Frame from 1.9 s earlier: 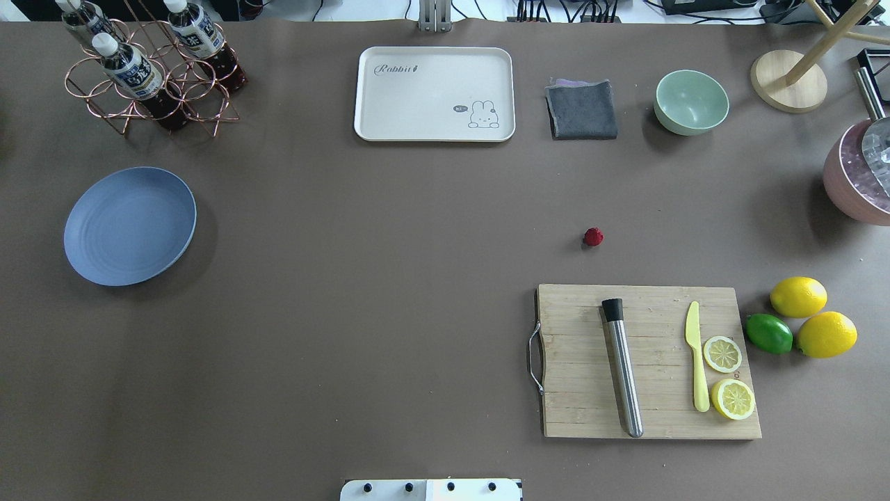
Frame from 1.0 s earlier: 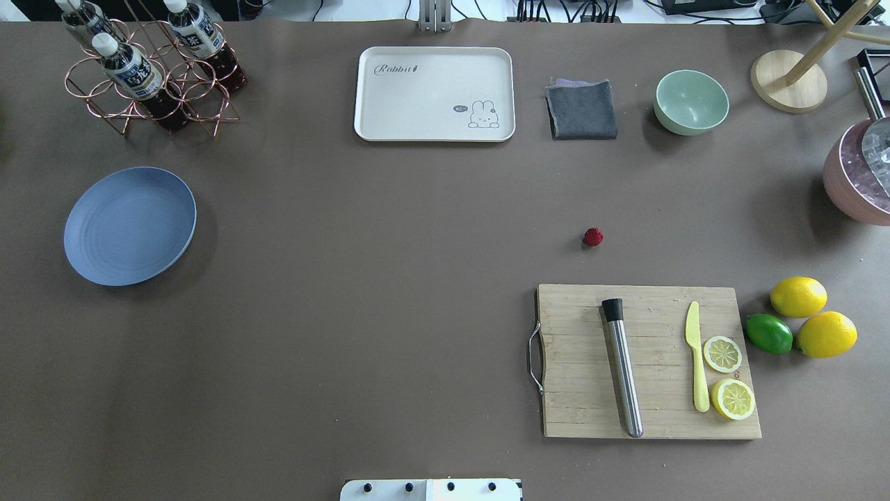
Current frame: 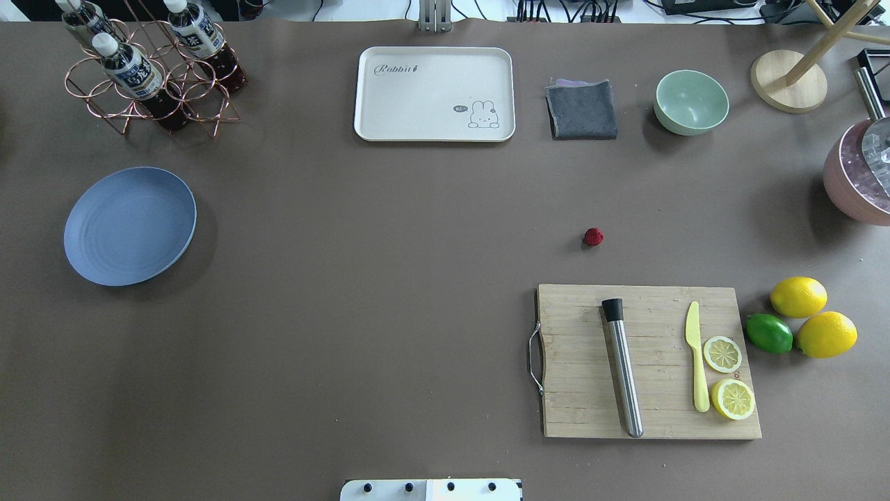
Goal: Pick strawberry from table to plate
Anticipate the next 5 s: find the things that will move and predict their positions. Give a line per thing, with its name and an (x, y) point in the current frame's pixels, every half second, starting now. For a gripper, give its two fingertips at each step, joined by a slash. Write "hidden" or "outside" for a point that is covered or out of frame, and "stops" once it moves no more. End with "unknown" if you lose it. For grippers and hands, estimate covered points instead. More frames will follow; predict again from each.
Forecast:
blue plate: (131, 225) (131, 225) (131, 225) (131, 225) (131, 225) (131, 225) (154, 212) (256, 201) (371, 219) (420, 228) (430, 232)
robot's left gripper: outside outside outside/(3, 147) (39, 176)/(80, 180) (50, 192)/(89, 194) (69, 206)/(92, 208) (102, 203)/(105, 204) (184, 191)/(186, 191) (308, 217)/(310, 217) (361, 231)/(363, 231) (350, 226)/(369, 222)
robot's right gripper: outside outside (878, 137)/outside (800, 140)/(850, 140) (761, 144)/(811, 145) (752, 148)/(802, 147) (751, 148)/(801, 147) (741, 152)/(791, 151) (726, 155)/(774, 154) (717, 159)/(766, 157) (701, 166)/(749, 165)

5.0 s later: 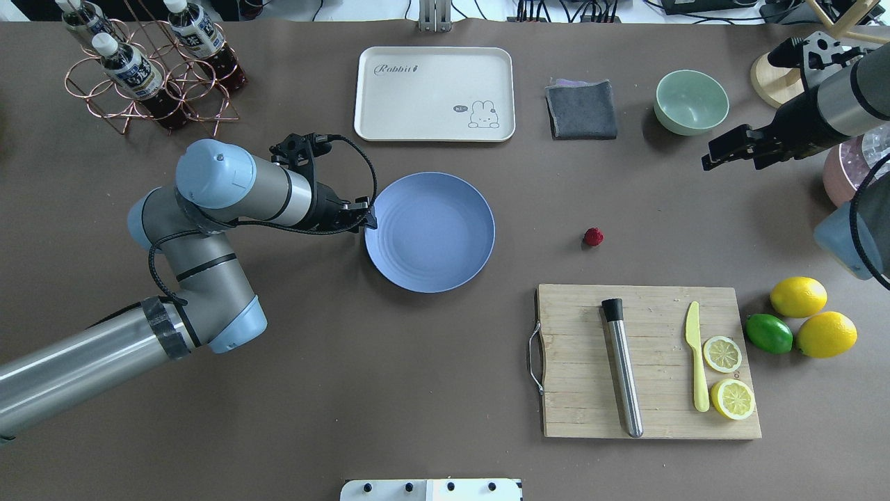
red strawberry: (592, 238) (592, 238) (592, 238) (592, 238) (592, 238) (592, 238) (592, 238) (588, 235) (546, 219) (469, 206) (434, 225)
robot's left gripper: (347, 225)/(368, 221) (257, 189)/(296, 179) (44, 153)/(84, 151) outside outside outside outside outside outside outside outside
robot's right gripper: (698, 167)/(746, 166) (639, 188)/(689, 191) (588, 224)/(639, 225) (579, 242)/(628, 240) (569, 229)/(614, 226) (571, 229)/(614, 227) (572, 231)/(613, 229) (581, 233)/(599, 232) (545, 210)/(563, 210) (460, 203)/(479, 204) (424, 221)/(443, 223)

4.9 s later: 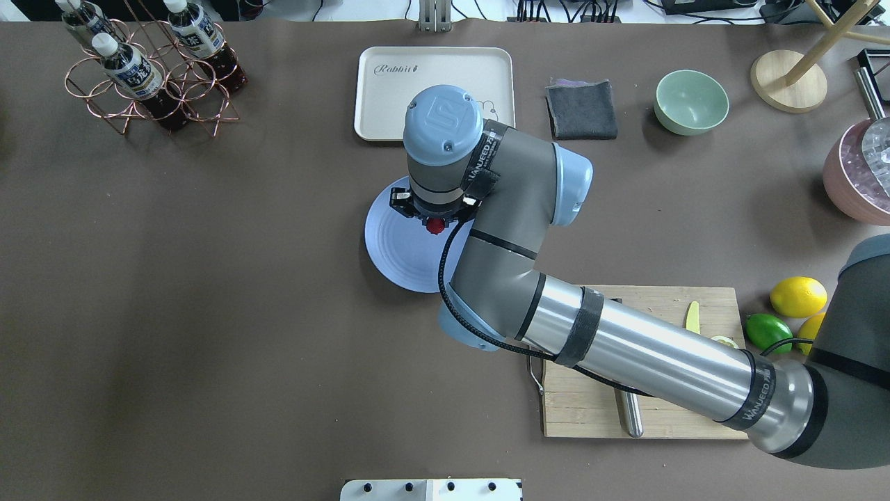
robot's right gripper: (427, 218)/(446, 220) (419, 226)/(437, 228) (425, 232)/(442, 233) (421, 231)/(442, 233) (405, 217)/(455, 221) (475, 146)/(530, 148) (673, 97)/(730, 93) (855, 127)/outside outside outside outside

